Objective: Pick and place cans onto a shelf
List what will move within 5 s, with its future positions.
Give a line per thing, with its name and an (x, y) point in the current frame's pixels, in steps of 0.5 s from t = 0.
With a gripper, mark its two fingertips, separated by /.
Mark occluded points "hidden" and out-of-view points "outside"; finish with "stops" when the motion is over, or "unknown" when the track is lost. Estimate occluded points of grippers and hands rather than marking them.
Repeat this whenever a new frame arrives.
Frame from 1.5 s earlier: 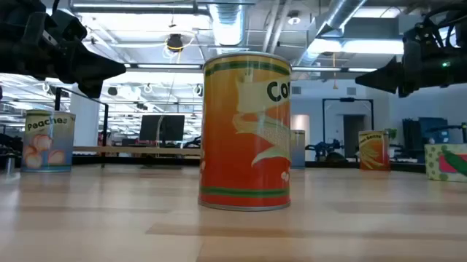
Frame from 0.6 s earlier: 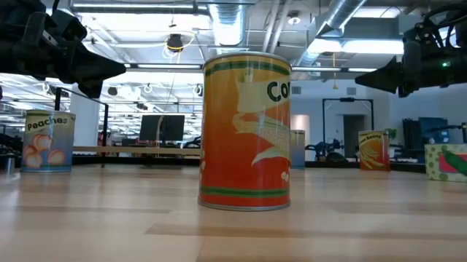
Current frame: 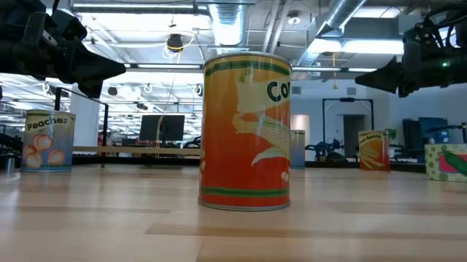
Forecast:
robot's left gripper: (125, 71)/(125, 71) (126, 72)/(126, 72) (128, 70)/(128, 69) (128, 72)/(128, 72) (130, 56)/(130, 56) (130, 50)/(130, 50) stops
robot's right gripper: (356, 84)/(356, 84) (356, 65)/(356, 66) (357, 47)/(357, 47) (338, 78)/(338, 78) (332, 108)/(332, 108) (316, 90)/(316, 90) (277, 106)/(277, 106) (243, 124)/(244, 125) (229, 140)/(235, 144) (229, 138)/(235, 141) (198, 118)/(200, 120)

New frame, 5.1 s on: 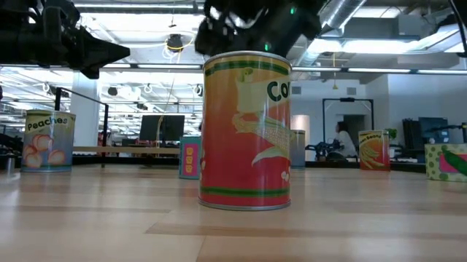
small teal and pink tin: (200, 157) (190, 117) (181, 77) (176, 63) (178, 88) (180, 113) (179, 129) (178, 132) (181, 135) stops
robot's left gripper: (130, 53)/(130, 52) (130, 54)/(130, 54) (130, 57)/(130, 57) (130, 63)/(130, 63) (130, 64)/(130, 64) (130, 64)/(130, 64) (130, 65)/(130, 65) (130, 65)/(130, 65) (130, 67)/(130, 67) stops
robot's right gripper: (200, 135)/(201, 133) (207, 145)/(207, 145) (178, 19)/(178, 19) (174, 71)/(174, 72) (176, 107)/(176, 107) (181, 114)/(181, 114) (173, 118)/(173, 118) (174, 120)/(176, 120) (171, 119)/(176, 120) (175, 71)/(176, 71) (176, 61)/(176, 61)

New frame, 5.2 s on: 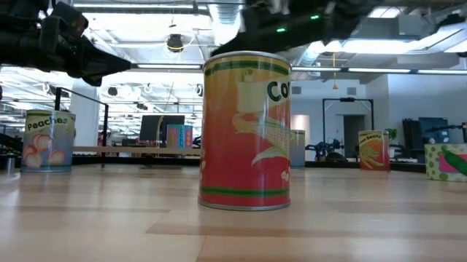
blue and yellow can: (292, 149) (292, 149) (292, 149) (292, 149) (290, 149) (292, 137) (258, 71) (222, 61) (205, 102) (206, 105) (207, 109)
robot's left gripper: (132, 66)/(132, 66) (163, 75)/(163, 75) (180, 80)/(180, 80) (178, 79)/(178, 79) (177, 76)/(177, 76) (171, 65)/(171, 65) (157, 60)/(157, 60) stops
robot's right gripper: (211, 55)/(211, 55) (261, 33)/(261, 33) (279, 53)/(279, 53) (283, 113)/(285, 113) (282, 132)/(286, 129) (285, 133)/(285, 133) (265, 44)/(265, 44) (206, 47)/(206, 47) (199, 85)/(199, 85) stops

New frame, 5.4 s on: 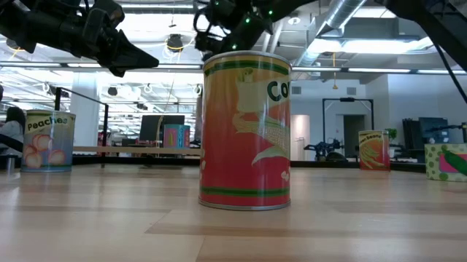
blue and yellow can: (209, 118) (210, 126) stops
red and yellow corn can: (245, 131) (245, 131) (245, 131) (245, 131) (245, 131) (245, 131) (245, 131) (245, 131) (246, 131) (244, 132) (203, 109)
robot's left gripper: (158, 63)/(158, 63) (158, 63)/(158, 63) (158, 63)/(158, 63) (158, 63)/(158, 63) (158, 59)/(158, 59) (166, 72)/(166, 72) (189, 43)/(189, 43) (215, 9)/(205, 0) (232, 54)/(222, 53) (242, 74)/(231, 74) (209, 35)/(209, 35)
robot's right gripper: (201, 98)/(201, 98) (202, 103)/(202, 103) (201, 109)/(202, 109) (201, 107)/(202, 106) (196, 61)/(196, 61) (238, 52)/(238, 52) (268, 67)/(268, 67) (266, 60)/(266, 60) (266, 61)/(266, 61) stops

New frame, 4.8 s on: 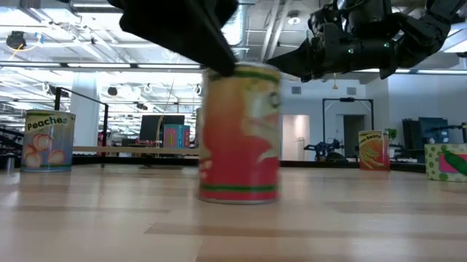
red and yellow corn can: (240, 133) (147, 73) (137, 108) (143, 124) (142, 125) stops
robot's left gripper: (230, 71)/(230, 71) (154, 44)/(154, 44) (147, 92)/(147, 92) (154, 106)/(154, 106) (153, 106)/(153, 106) (152, 106)/(154, 106) (153, 73)/(154, 73) (138, 36)/(138, 36) (50, 10)/(49, 9) outside outside
robot's right gripper: (266, 63)/(266, 63) (266, 64)/(266, 64) (266, 63)/(266, 63) (266, 63)/(266, 63) (266, 63)/(266, 63) (266, 63)/(266, 63) (266, 63)/(266, 63) (266, 61)/(266, 61) (281, 41)/(281, 41) (295, 33)/(295, 33) (295, 35)/(295, 35)

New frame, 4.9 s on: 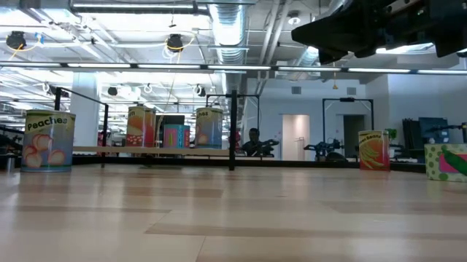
short green oranges can: hidden hidden (45, 79) (82, 83) (107, 95) (106, 112) (105, 128) (105, 133) stops
robot's left gripper: outside outside outside (99, 64)/(99, 64) (103, 95)/(103, 95) (107, 112)/(107, 112) (112, 120)/(112, 120) (110, 123)/(110, 123) (110, 123)/(111, 123) (107, 118)/(108, 118) (129, 68)/(129, 68)
robot's right gripper: (295, 35)/(295, 35) (295, 35)/(295, 36) (295, 36)/(295, 36) (296, 40)/(296, 40) (297, 40)/(297, 40) (297, 42)/(297, 42) stops

